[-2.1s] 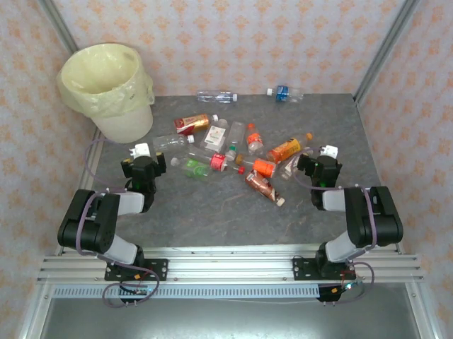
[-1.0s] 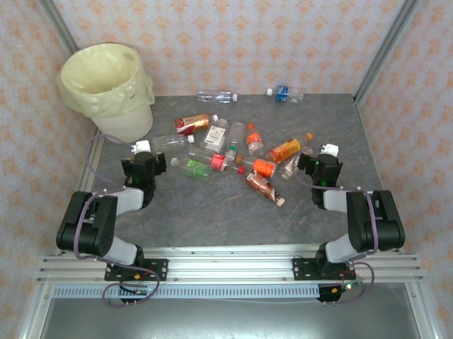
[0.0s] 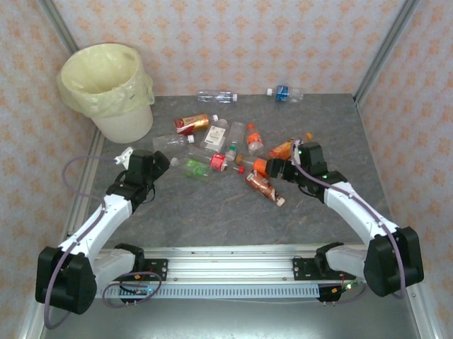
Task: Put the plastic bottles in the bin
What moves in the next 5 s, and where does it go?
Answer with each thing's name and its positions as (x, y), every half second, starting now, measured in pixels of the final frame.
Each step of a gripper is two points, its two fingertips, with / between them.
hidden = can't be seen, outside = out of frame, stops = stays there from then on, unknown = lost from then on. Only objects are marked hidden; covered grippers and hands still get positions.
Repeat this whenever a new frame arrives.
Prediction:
brown coffee bottle: (264, 188) (264, 188) (261, 187) (263, 182) (243, 174) (229, 169) (222, 165) (215, 160) (192, 141) hidden hidden
clear bottle with orange label and amber cap: (258, 165) (258, 165) (260, 162) (264, 156) (263, 157) (259, 162) (258, 162) (256, 163) (255, 164) stops
robot's left gripper: (140, 175)/(159, 158) (157, 186)/(174, 169) (163, 190)/(179, 173) (184, 181)/(200, 167) (215, 167)/(231, 159) (227, 163)/(240, 156) (229, 161)/(237, 156) (215, 159)/(224, 153) (178, 128)/(191, 121) (118, 72)/(133, 62) (85, 45)/(98, 32)
robot's right gripper: (270, 166)/(291, 170) (252, 192)/(274, 189) (257, 198)/(274, 195) (264, 194)/(270, 193) (245, 188)/(250, 185) (230, 182)/(234, 180) (228, 183)/(233, 180) (230, 176)/(248, 170) (258, 163)/(280, 169) (265, 158)/(287, 166) (270, 155)/(293, 163)

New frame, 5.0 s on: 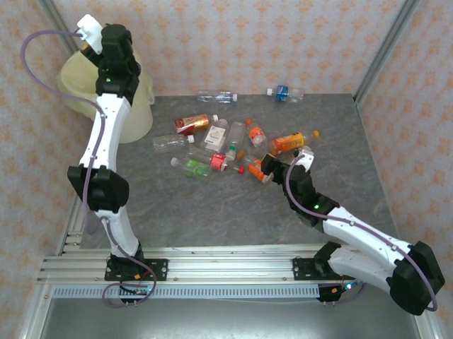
brown coffee bottle: hidden hidden (127, 69) (128, 73) (134, 76) hidden hidden hidden hidden hidden hidden
robot's left gripper: (85, 45)/(98, 32) (96, 53)/(110, 44) (112, 61)/(126, 54) (112, 68)/(125, 58) (120, 72)/(133, 61) (124, 76)/(138, 63) (122, 73)/(137, 58) (110, 62)/(132, 45) (138, 96)/(161, 81) (169, 124)/(191, 111) (168, 128)/(190, 115)
robot's right gripper: (270, 155)/(293, 163) (273, 156)/(296, 164) (270, 159)/(293, 167) (265, 160)/(289, 167) (264, 160)/(287, 168) (262, 162)/(286, 169) (260, 165)/(284, 169) (253, 167)/(276, 163) (251, 174)/(272, 170) (251, 177)/(271, 174) (253, 181)/(268, 177)

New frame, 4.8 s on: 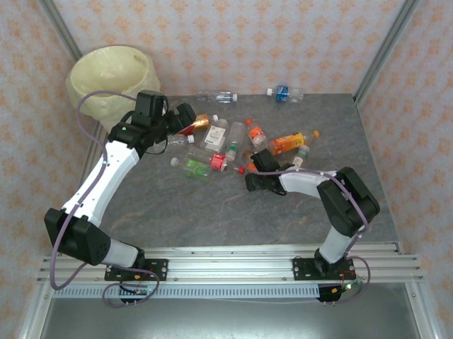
clear bottle with orange label and amber cap: (253, 167) (257, 161) (243, 148) (229, 141) (217, 135) (214, 136) (209, 133) (185, 127) (150, 101) (127, 76) hidden
robot's left gripper: (168, 128)/(190, 114) (167, 135)/(189, 122) (177, 136)/(198, 126) (203, 135)/(220, 126) (213, 137)/(229, 130) (216, 133)/(225, 128) (210, 131)/(221, 126) (177, 116)/(192, 111) (129, 96)/(145, 88) (100, 67)/(114, 56) (87, 68)/(99, 58)
robot's right gripper: (252, 182)/(269, 177) (258, 176)/(271, 173) (243, 165)/(256, 161) (224, 157)/(233, 154) (211, 153)/(219, 149) (208, 156)/(217, 150) (212, 153)/(227, 145) (234, 149)/(256, 147) (247, 147)/(271, 147) (246, 151)/(271, 150) (233, 152)/(256, 150)

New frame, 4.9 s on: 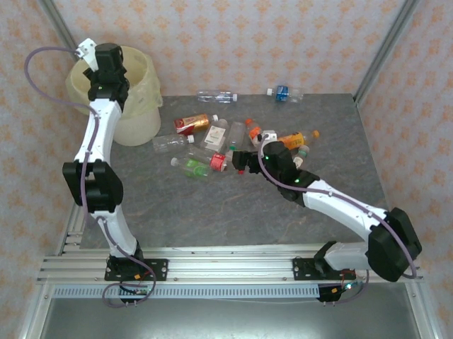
green-label bottle: (193, 167) (193, 167) (193, 167) (193, 167) (193, 167) (193, 167) (193, 168) (192, 171) (189, 182) (192, 182) (194, 177)
robot's left gripper: (90, 70)/(103, 59) (83, 82)/(95, 74) (75, 85)/(89, 76) (79, 88)/(97, 74) (96, 80)/(119, 60) (154, 141)/(174, 122) (176, 173)/(194, 156) (177, 178)/(193, 160) (172, 187)/(188, 171) (180, 183)/(193, 171) (180, 173)/(192, 165)
robot's right gripper: (237, 152)/(260, 151) (226, 154)/(248, 152) (224, 158)/(246, 155) (226, 157)/(248, 154) (240, 154)/(263, 155) (250, 149)/(273, 153) (261, 152)/(284, 157) (271, 157)/(294, 163) (269, 159)/(292, 165) stops

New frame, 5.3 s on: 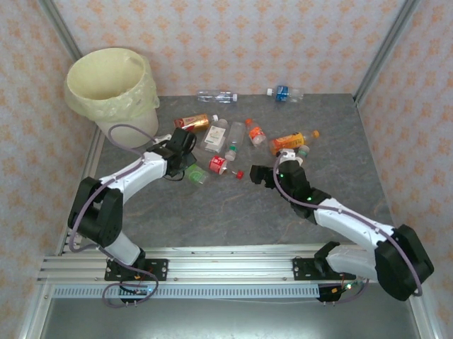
green-label bottle: (193, 171) (180, 144) (153, 116) (123, 85) hidden (114, 88) (117, 88) hidden hidden hidden hidden
robot's left gripper: (175, 166)/(187, 158) (163, 149)/(175, 140) (123, 102)/(138, 92) (82, 72)/(95, 58) (73, 74)/(85, 62) (86, 81)/(100, 75) (103, 82)/(118, 80) (110, 85)/(129, 82) (105, 83)/(131, 78) (101, 62)/(126, 51) (129, 67)/(154, 57)
robot's right gripper: (255, 166)/(278, 168) (241, 173)/(263, 169) (241, 164)/(263, 163) (244, 160)/(267, 160) (246, 161)/(269, 161) (245, 161)/(268, 162) (242, 163)/(265, 164) (243, 160)/(265, 162) (256, 153)/(280, 157) (286, 156)/(309, 165) (286, 166)/(309, 175)

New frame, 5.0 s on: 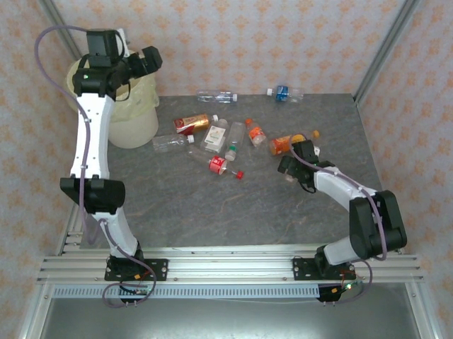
clear tea bottle with white label and green neck band: (297, 163) (297, 163) (297, 164) (299, 163) (294, 156) (278, 147) (253, 145) (249, 144) (250, 143) (250, 143) (231, 136)
robot's left gripper: (128, 67)/(154, 57) (153, 88)/(178, 78) (172, 116)/(197, 106) (171, 119)/(195, 109) (176, 120)/(199, 110) (206, 121)/(227, 114) (237, 139)/(256, 133) (244, 145)/(260, 139) (249, 145)/(260, 142) (247, 146)/(258, 142) (230, 138)/(242, 135)
robot's right gripper: (286, 166)/(309, 175) (285, 165)/(304, 174) (287, 174)/(303, 181) (291, 176)/(304, 181) (291, 169)/(304, 173) (271, 160)/(282, 161) (249, 161)/(259, 159) (245, 160)/(255, 158) (245, 159)/(256, 156) (247, 160)/(267, 157) (260, 151)/(279, 153)

